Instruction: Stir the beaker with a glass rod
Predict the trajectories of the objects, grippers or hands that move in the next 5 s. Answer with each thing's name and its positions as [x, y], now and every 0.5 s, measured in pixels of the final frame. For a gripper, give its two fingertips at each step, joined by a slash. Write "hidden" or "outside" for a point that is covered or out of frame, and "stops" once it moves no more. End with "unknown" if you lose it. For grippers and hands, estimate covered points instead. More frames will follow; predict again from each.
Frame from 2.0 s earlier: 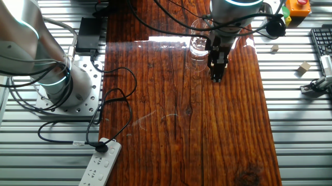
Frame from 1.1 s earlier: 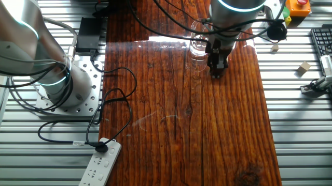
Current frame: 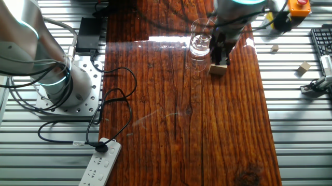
gripper: [215, 60]/[215, 60] [216, 59]/[216, 59] [216, 59]/[216, 59] [216, 59]/[216, 59] [216, 59]/[216, 59] [214, 52]/[214, 52] [213, 29]/[215, 32] [209, 16]/[213, 20] [210, 10]/[213, 14] stops

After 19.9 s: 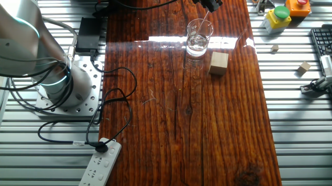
gripper: [210, 8]/[211, 9] [215, 10]/[216, 12] [215, 12]/[216, 13] [215, 13]/[216, 14] [215, 14]/[216, 15] [215, 13]/[217, 15] [216, 13]/[217, 14] [217, 12]/[218, 13] [216, 11]/[218, 14] [215, 11]/[218, 15] [210, 13]/[214, 17]

